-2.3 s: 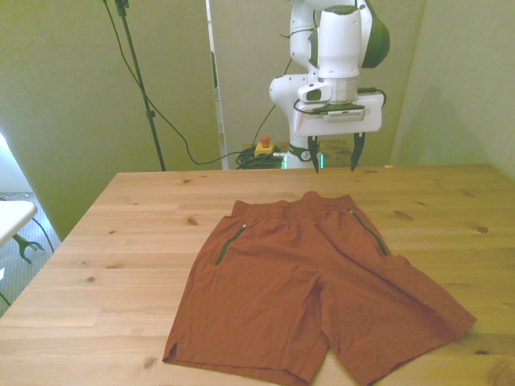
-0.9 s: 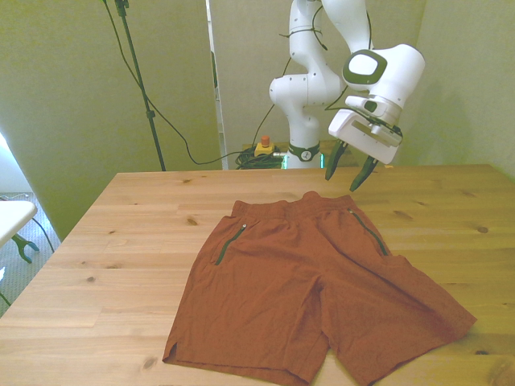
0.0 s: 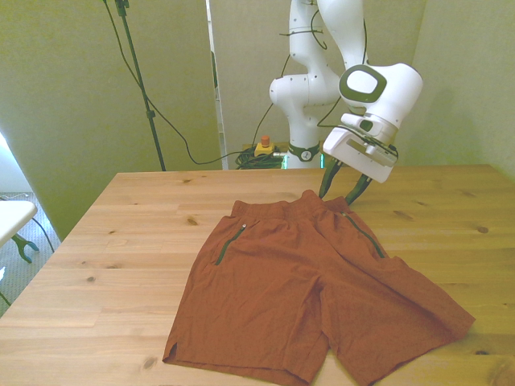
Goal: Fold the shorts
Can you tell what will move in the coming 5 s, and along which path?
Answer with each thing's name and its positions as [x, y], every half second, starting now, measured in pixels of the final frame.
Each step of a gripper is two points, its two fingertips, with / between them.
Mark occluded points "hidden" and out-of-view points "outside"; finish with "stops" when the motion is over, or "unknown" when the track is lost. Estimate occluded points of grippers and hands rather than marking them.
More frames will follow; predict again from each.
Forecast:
rust orange shorts: [305, 296] [305, 296] [305, 296] [306, 290] [303, 287] [293, 285] [287, 288] stops
gripper: [322, 195]/[345, 205] [334, 199]/[347, 205] [338, 203]/[343, 205] [339, 184]/[339, 184] [308, 159]/[308, 159] [266, 172]/[266, 172] [247, 192]/[247, 192] [236, 190]/[247, 193] [306, 162]/[327, 173] [371, 187]/[386, 196] [361, 216]/[377, 222]

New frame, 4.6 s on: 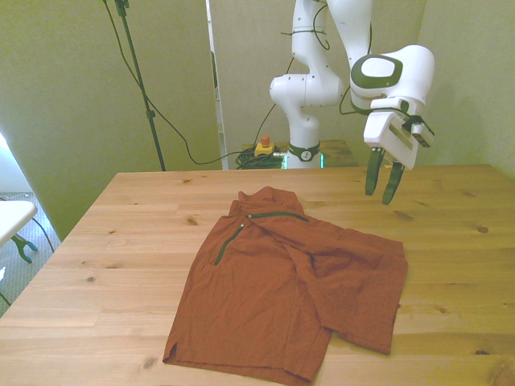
rust orange shorts: [286, 289] [286, 289] [286, 289] [286, 289] [286, 289] [286, 289] [286, 289] [279, 289] [270, 288] [255, 293] [249, 295]
gripper: [370, 194]/[385, 203] [361, 215]/[377, 222] [366, 233]/[382, 241] [363, 236]/[380, 245] [367, 249]/[386, 258] [372, 254]/[389, 261] [376, 259]/[386, 263] [381, 261]/[381, 261] [348, 229]/[348, 229] [278, 236]/[278, 236] [198, 250]/[198, 250]

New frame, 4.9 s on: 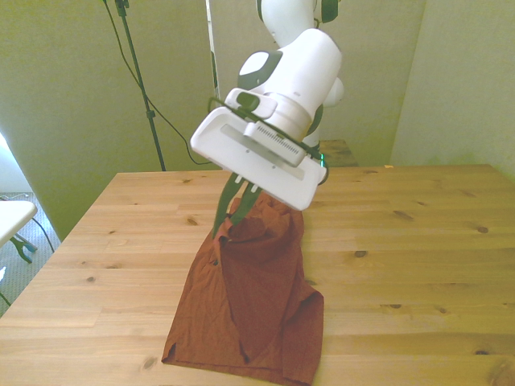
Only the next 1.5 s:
gripper: [211, 238]/[211, 238] [178, 273]/[186, 277] [220, 248]/[252, 254] [273, 169]/[309, 164]

